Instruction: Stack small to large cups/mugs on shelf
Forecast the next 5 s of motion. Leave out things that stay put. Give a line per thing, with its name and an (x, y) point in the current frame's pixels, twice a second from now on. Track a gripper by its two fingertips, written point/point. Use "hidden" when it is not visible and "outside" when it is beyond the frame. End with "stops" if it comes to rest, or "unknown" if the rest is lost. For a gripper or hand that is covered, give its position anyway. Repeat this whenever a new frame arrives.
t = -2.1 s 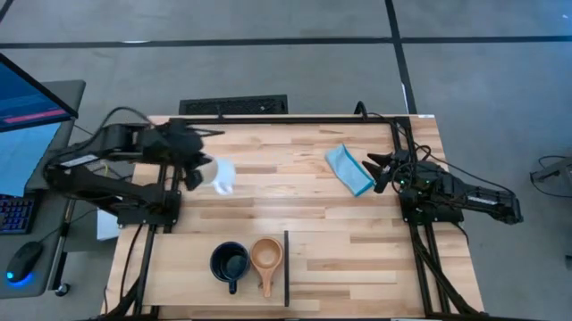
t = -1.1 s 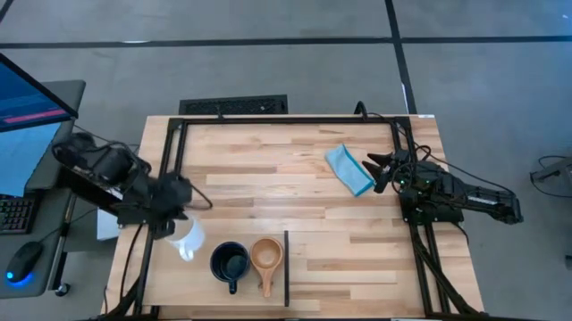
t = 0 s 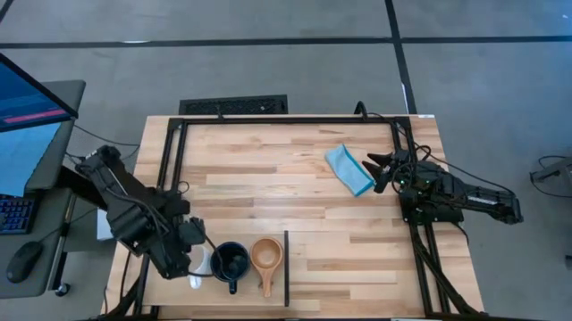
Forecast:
robot's left gripper: (194, 242)/(194, 242) (194, 246)/(194, 246) (196, 247)/(196, 247) (198, 249)/(198, 249) (197, 247)/(197, 251) (199, 244)/(198, 251) (200, 243)/(199, 250) (203, 242)/(202, 250) (204, 243)/(203, 250) (204, 248)/(202, 255) (203, 252)/(201, 259)

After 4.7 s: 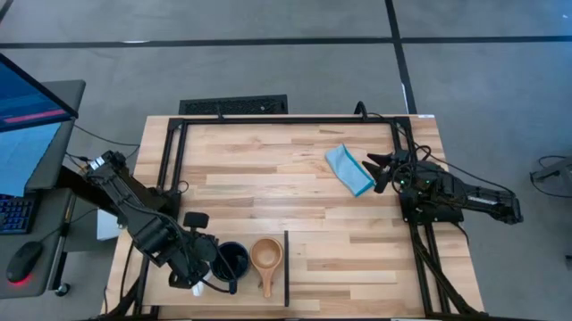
robot's left gripper: (203, 251)/(201, 258) (203, 251)/(201, 259) (201, 248)/(198, 260) (197, 246)/(195, 258) (201, 219)/(199, 232) (198, 174)/(199, 186) (191, 161)/(191, 161) (192, 160)/(192, 160) (206, 165)/(206, 165) (218, 155)/(218, 155) (219, 145)/(219, 145)
robot's right gripper: (362, 162)/(367, 155) (362, 162)/(367, 155) (362, 162)/(367, 155) (362, 162)/(367, 155) (362, 162)/(367, 155) (362, 162)/(367, 155) (363, 160)/(367, 154) (369, 147)/(376, 142) (379, 136)/(387, 133) (379, 137)/(387, 134) (376, 142)/(378, 140)

